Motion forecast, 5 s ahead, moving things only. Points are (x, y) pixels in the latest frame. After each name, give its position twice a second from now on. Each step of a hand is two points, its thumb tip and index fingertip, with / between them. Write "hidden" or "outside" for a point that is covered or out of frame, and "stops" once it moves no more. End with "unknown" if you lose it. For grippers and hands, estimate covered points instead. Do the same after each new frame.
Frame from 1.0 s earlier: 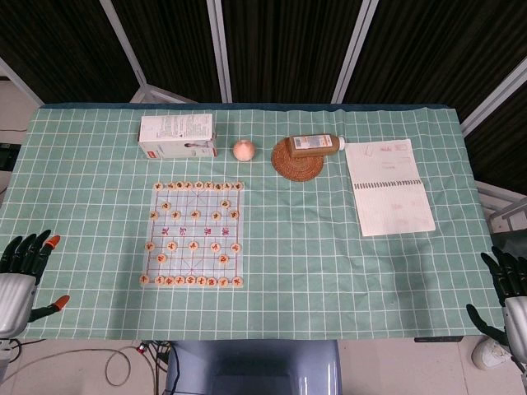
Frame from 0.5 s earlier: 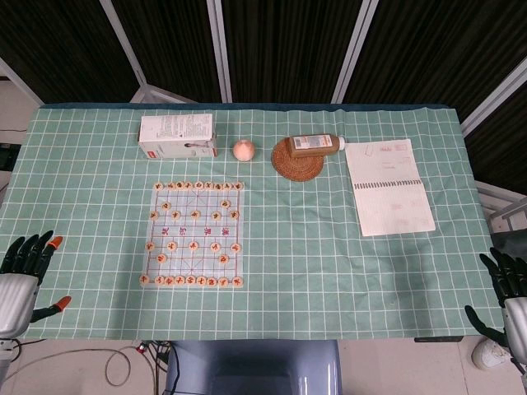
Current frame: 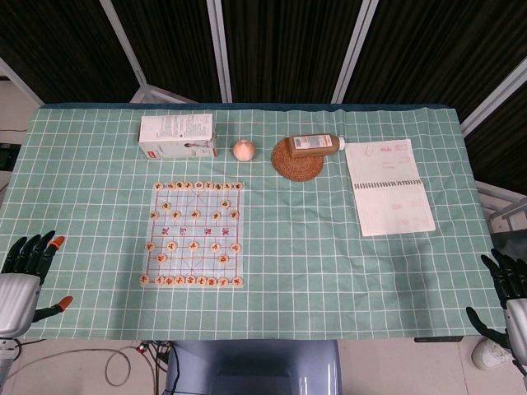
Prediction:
left robot hand: (72, 298)/(63, 237) (72, 297)/(63, 236) (88, 279)/(85, 232) (113, 260)/(115, 236) (128, 250)/(132, 231) (139, 250)/(142, 235) (145, 251)/(148, 237) (148, 252)/(151, 239) stops

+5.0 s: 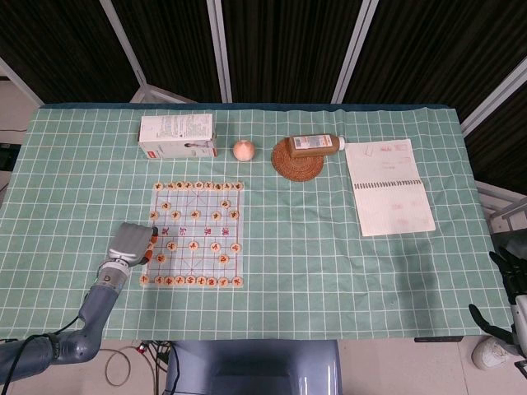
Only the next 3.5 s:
round wooden chess piece: (150, 246) (148, 239) (149, 236) stops
left robot hand: (151, 252)/(153, 242) (149, 244)/(151, 234) (151, 241)/(153, 232) (153, 240)/(154, 231) (154, 241)/(156, 232) (155, 240)/(158, 226) (142, 240)/(142, 214) (95, 262)/(87, 206)

